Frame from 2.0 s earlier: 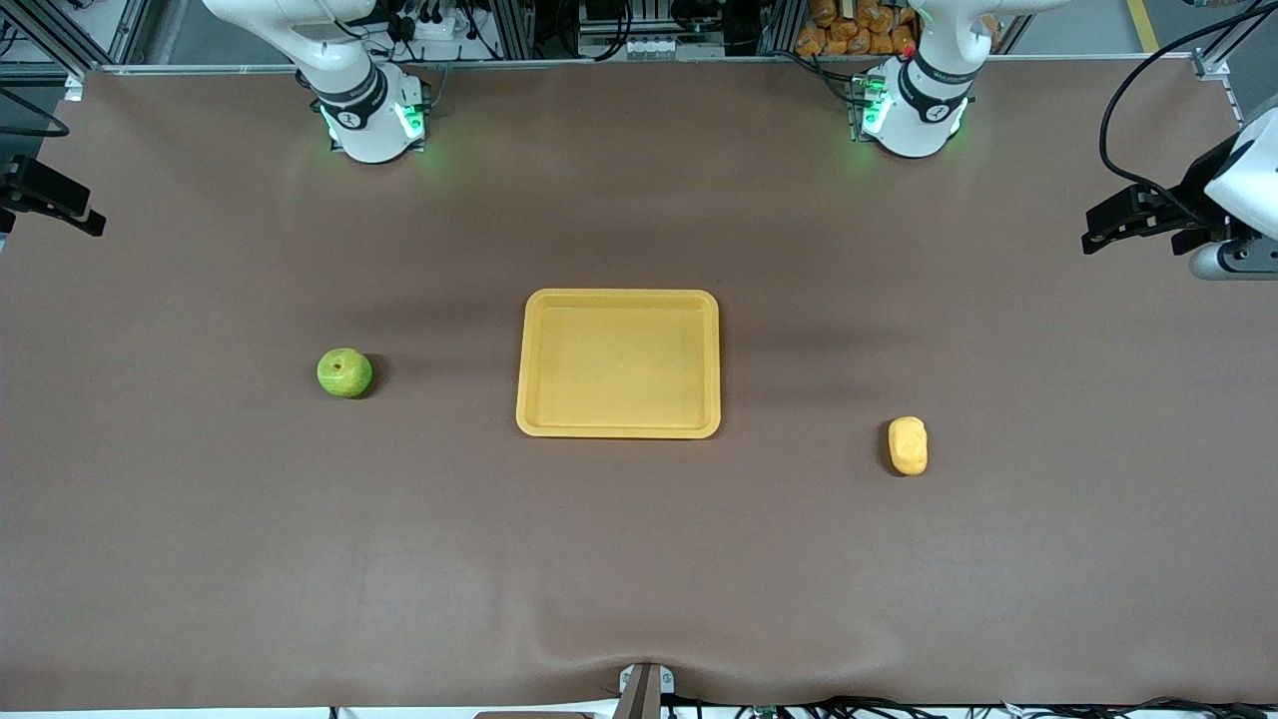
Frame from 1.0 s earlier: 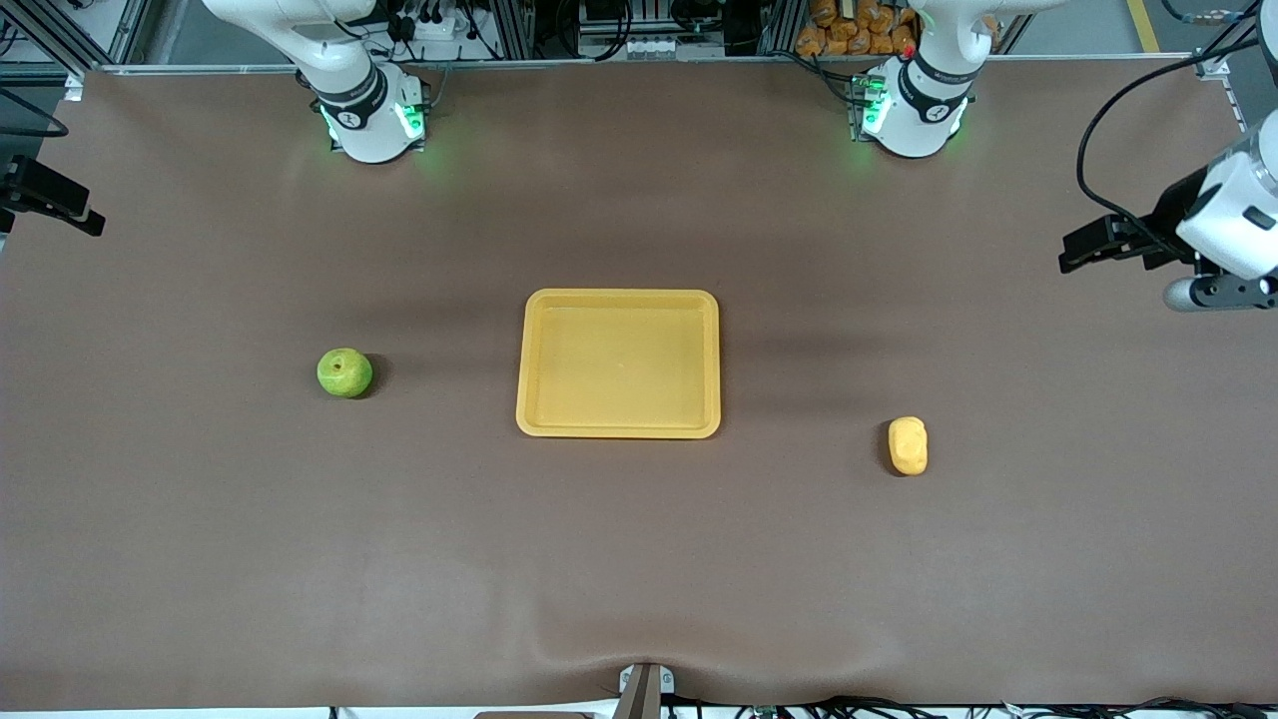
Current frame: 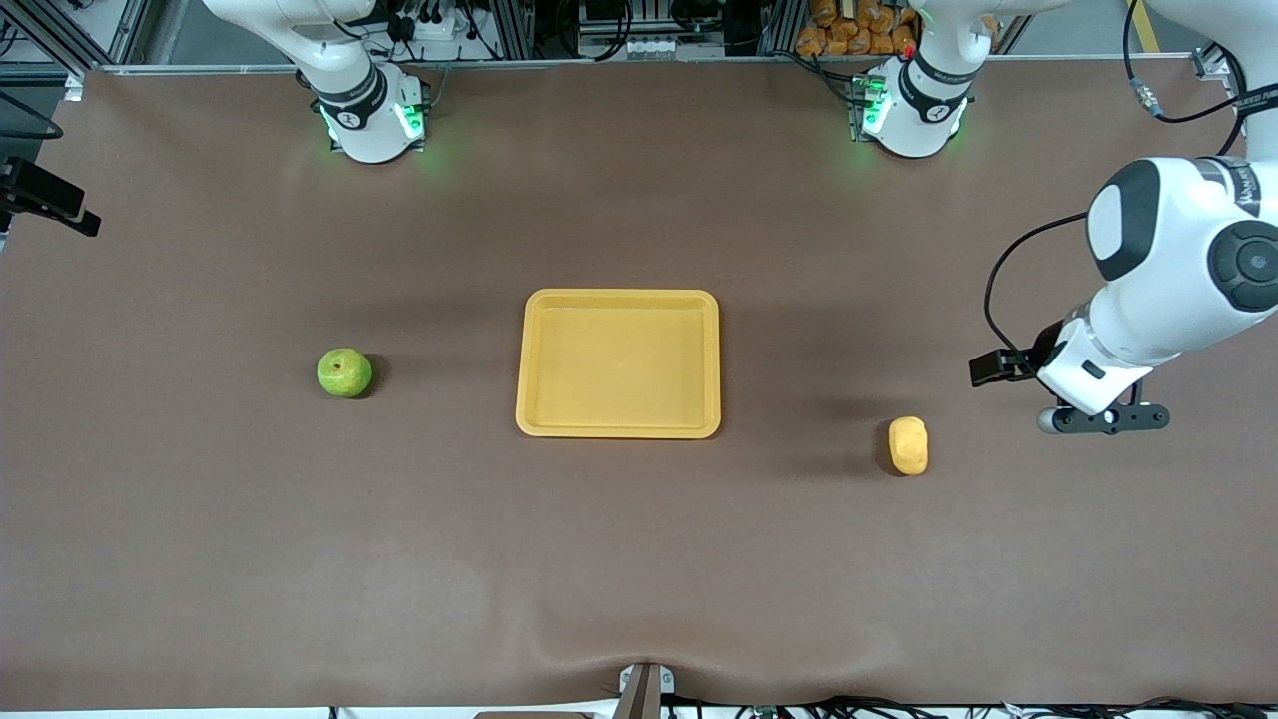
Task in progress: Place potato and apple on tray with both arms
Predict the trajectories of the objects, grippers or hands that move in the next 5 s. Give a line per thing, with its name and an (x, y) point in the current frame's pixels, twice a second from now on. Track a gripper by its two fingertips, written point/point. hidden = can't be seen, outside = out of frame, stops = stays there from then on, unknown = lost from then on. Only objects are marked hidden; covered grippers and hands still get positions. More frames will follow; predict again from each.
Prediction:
yellow potato: (909, 445) (909, 445) (909, 445) (909, 445) (909, 445) (905, 445) (901, 447) hidden hidden (691, 354) (693, 355)
robot's left gripper: (981, 386)/(1046, 382) (959, 383)/(1021, 380) (934, 408)/(991, 395) (901, 438)/(953, 422) (891, 455)/(944, 444) (894, 455)/(929, 448) (869, 445)/(902, 439) (738, 370)/(771, 365) (674, 364)/(705, 359) stops
robot's right gripper: (11, 224)/(95, 228) (12, 225)/(95, 228) (13, 225)/(96, 228) (14, 226)/(97, 229) (19, 233)/(101, 237) (33, 247)/(112, 252) (73, 284)/(147, 288) (94, 307)/(166, 311) (144, 334)/(211, 336) (186, 356)/(247, 358) (217, 366)/(275, 368)

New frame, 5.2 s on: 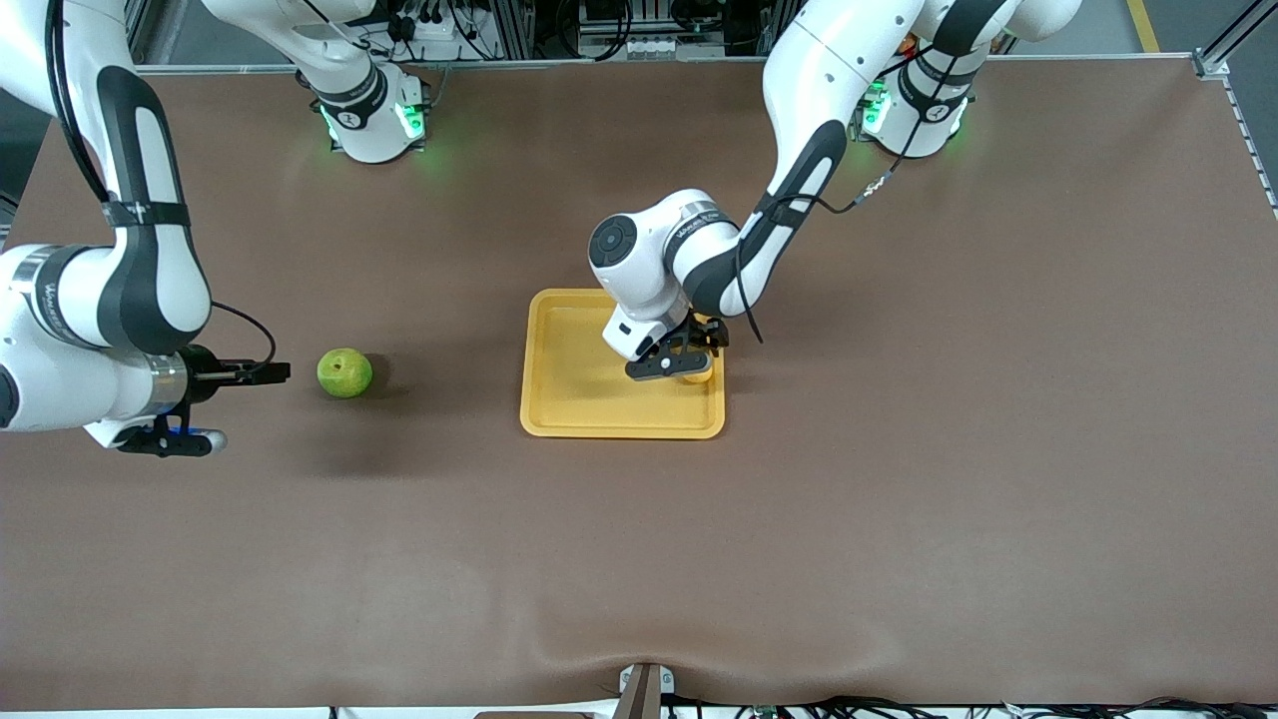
green apple: (343, 372) (343, 372) (343, 372) (343, 372) (343, 372) (345, 370) (344, 366) (372, 365) (425, 363) (477, 361) (522, 359)
robot's left gripper: (672, 360)/(716, 353) (670, 367)/(723, 355) (755, 422)/(811, 398) (852, 458)/(911, 429) (914, 454)/(974, 421) (979, 418)/(1044, 388) (1027, 352)/(1095, 327) (1047, 321)/(1118, 301) (1063, 289)/(1142, 283) (1066, 279)/(1146, 277) (1052, 274)/(1132, 273)
robot's right gripper: (228, 367)/(284, 369) (255, 375)/(309, 377) (277, 376)/(328, 378) (297, 373)/(346, 377) (311, 373)/(359, 375) (320, 371)/(363, 373) (320, 365)/(363, 367) (344, 364)/(388, 370) (404, 360)/(448, 371) (457, 351)/(501, 367) (512, 345)/(555, 363)

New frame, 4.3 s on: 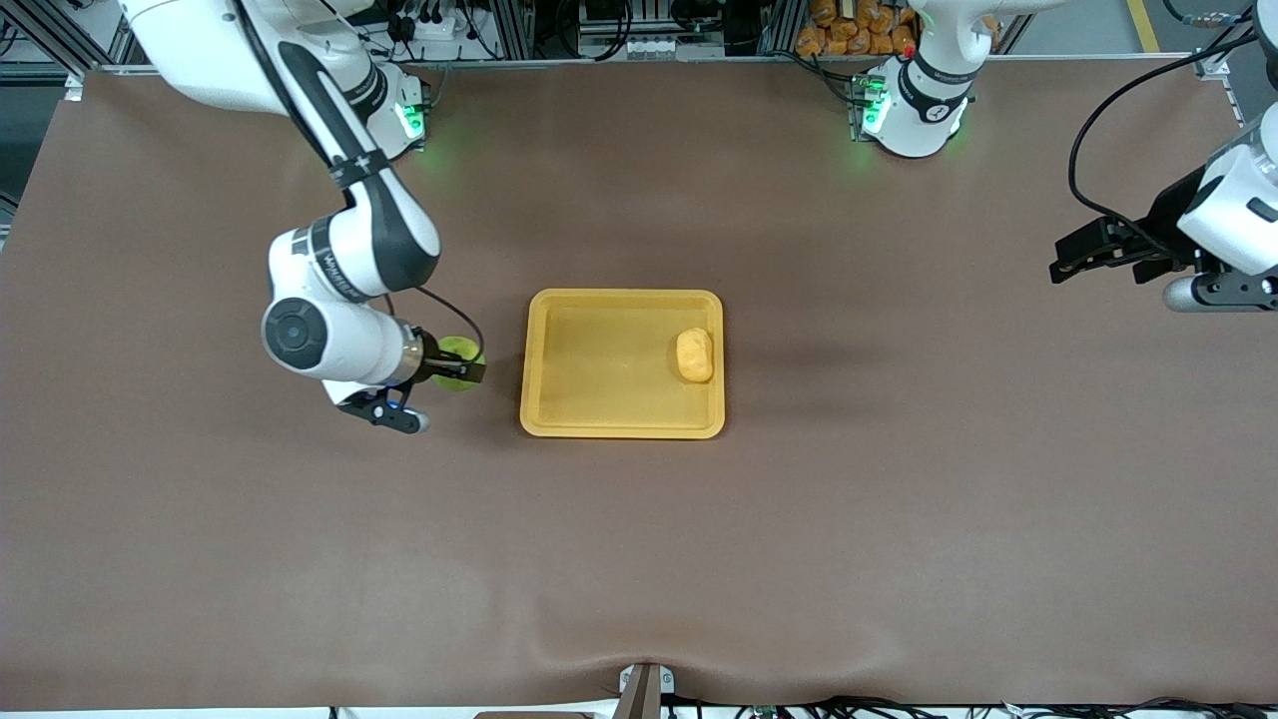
green apple: (457, 362) (502, 360) (548, 358) (566, 359) stops
robot's right gripper: (432, 357)/(476, 370) (492, 345)/(535, 363) (533, 347)/(574, 366) (546, 347)/(587, 366) (542, 349)/(583, 368) (538, 352)/(584, 374) (514, 353)/(563, 379) (470, 362)/(521, 392) (420, 358)/(473, 394) (356, 342)/(412, 380) (258, 311)/(319, 344)

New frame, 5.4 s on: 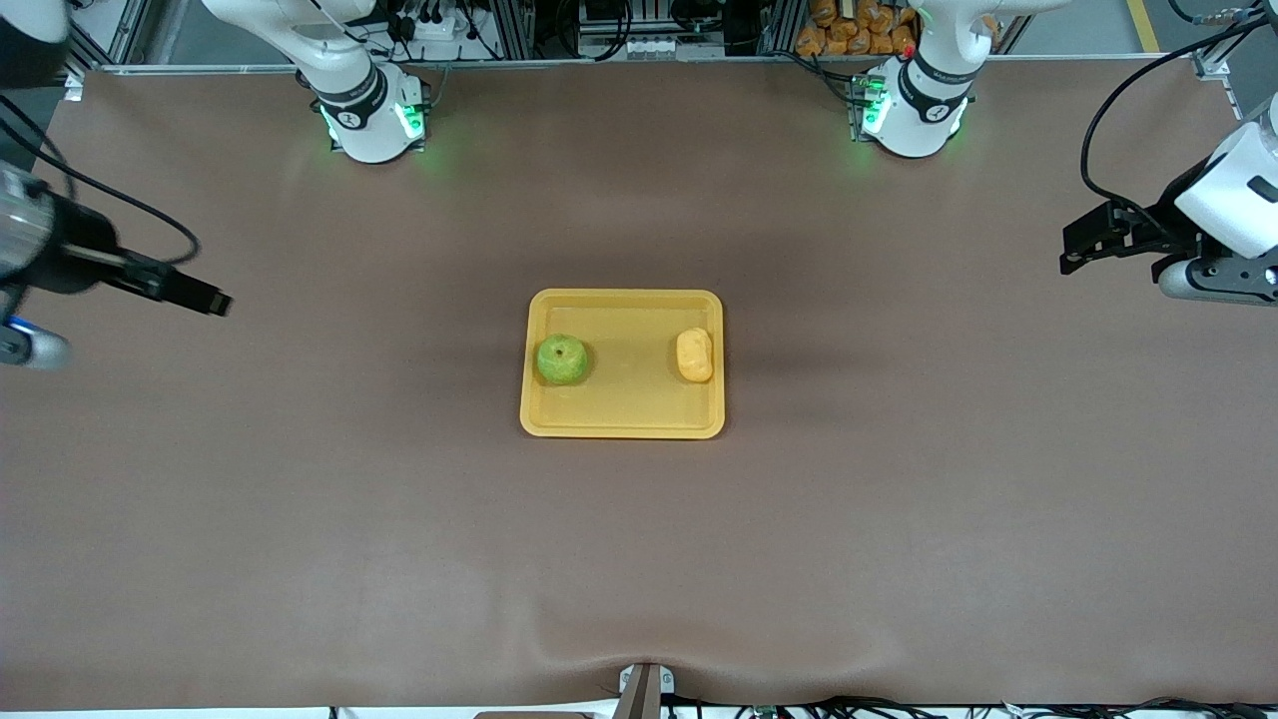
robot's right gripper: (153, 279)/(223, 305) (23, 253)/(103, 261) (34, 220)/(114, 223) (48, 217)/(129, 218) (37, 219)/(120, 219) stops

